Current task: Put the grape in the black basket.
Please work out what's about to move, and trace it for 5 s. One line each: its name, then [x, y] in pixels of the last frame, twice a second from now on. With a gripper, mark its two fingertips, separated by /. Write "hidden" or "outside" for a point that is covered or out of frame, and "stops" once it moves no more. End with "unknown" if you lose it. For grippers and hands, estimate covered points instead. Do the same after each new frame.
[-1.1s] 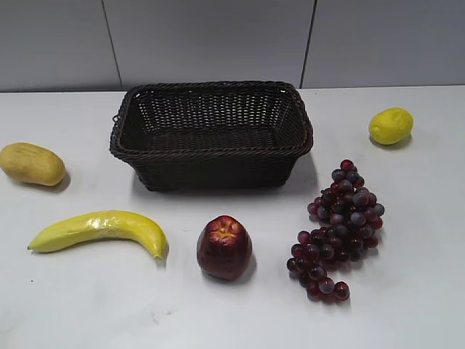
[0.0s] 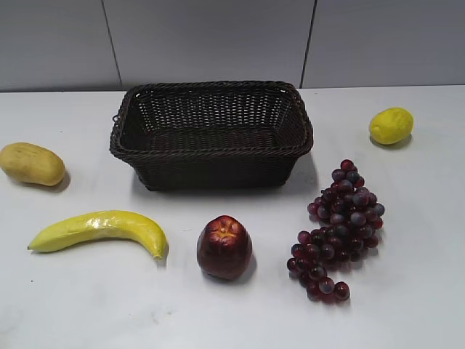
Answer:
bunch of dark red grapes: [337, 230] [337, 230] [337, 230] [334, 230] [331, 230] [327, 230] [310, 175] [287, 99] [262, 47] [233, 118] [235, 129]
robot's right gripper: outside outside [459, 152]/outside [363, 184]/[409, 188] [323, 219]/[362, 219] [319, 218]/[342, 217] [326, 162]/[350, 160] outside outside [232, 124]/[250, 121] [225, 119]/[255, 113]

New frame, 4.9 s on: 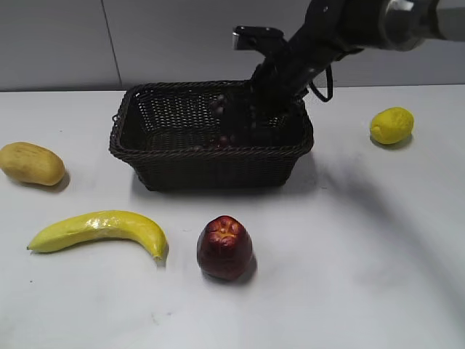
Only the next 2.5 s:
robot's right gripper: [223, 127]/[253, 123] [275, 8]/outside outside outside outside outside

